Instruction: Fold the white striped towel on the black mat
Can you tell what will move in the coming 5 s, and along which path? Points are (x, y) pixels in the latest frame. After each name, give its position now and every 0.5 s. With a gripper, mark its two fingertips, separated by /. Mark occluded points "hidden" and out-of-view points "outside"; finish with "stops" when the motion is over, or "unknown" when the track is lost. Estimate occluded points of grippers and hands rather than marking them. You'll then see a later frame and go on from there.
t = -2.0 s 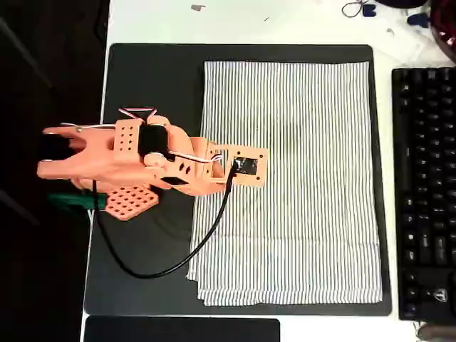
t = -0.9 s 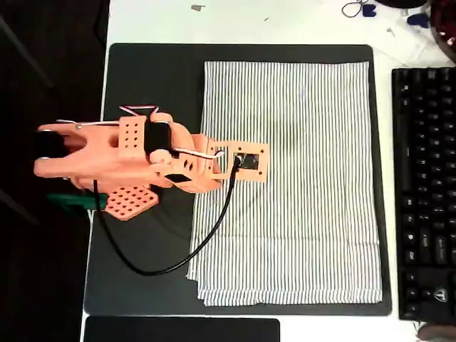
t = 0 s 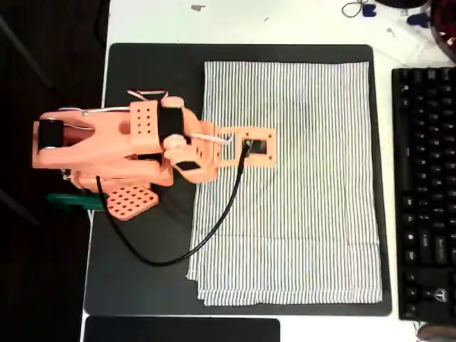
pink robot gripper: (204, 158)/(204, 154) (212, 144)/(212, 138) (240, 111)/(237, 93) (263, 84)/(260, 58) (276, 78)/(277, 51) (284, 80)/(285, 54) (286, 78)/(287, 68) (284, 93)/(285, 87) (281, 112)/(283, 106) (278, 131)/(280, 125) (276, 100)/(279, 79)

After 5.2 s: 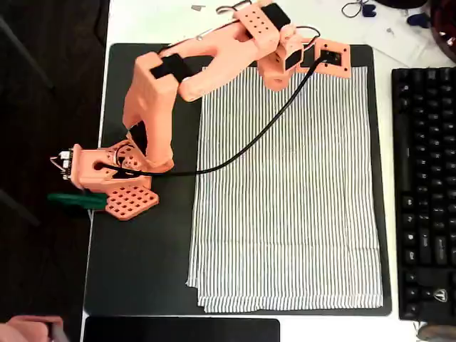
white striped towel: (286, 190) (285, 197) (284, 204) (285, 225) (286, 247) (285, 255) (283, 262) stops
pink robot gripper: (276, 88)/(279, 61) (280, 94)/(282, 78) (284, 100)/(285, 95) (284, 145)/(285, 140) (284, 190)/(286, 185) (281, 240)/(283, 235) (279, 290)/(281, 285) (201, 264)/(211, 257) (184, 252)/(207, 247) (185, 250)/(207, 243) (187, 248)/(207, 240)

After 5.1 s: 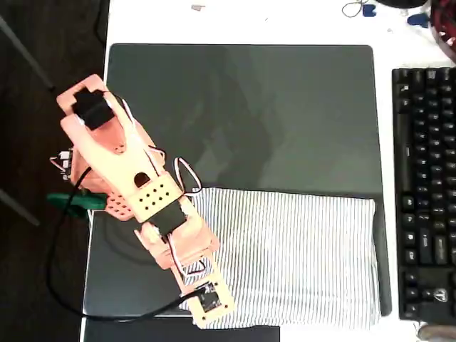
white striped towel: (281, 259) (282, 260) (282, 259) (281, 259) (276, 256) (259, 255) (291, 262) (298, 260) (303, 259) (303, 259) (307, 258)
pink robot gripper: (187, 247)/(207, 239) (190, 246)/(206, 240) (194, 244)/(203, 242) (185, 248)/(202, 243) (188, 247)/(200, 244) (186, 243)/(192, 242) (279, 251)/(285, 249) (305, 249)/(317, 236) (315, 235)/(324, 214) (310, 222)/(308, 202) (312, 212)/(311, 203)

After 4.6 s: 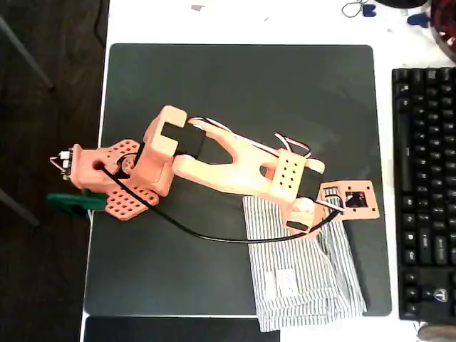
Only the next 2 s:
white striped towel: (303, 259) (309, 257) (319, 241) stops
pink robot gripper: (311, 225)/(309, 206) (312, 209)/(312, 202) (325, 195)/(325, 186) (309, 191)/(310, 179) (247, 182)/(248, 174)

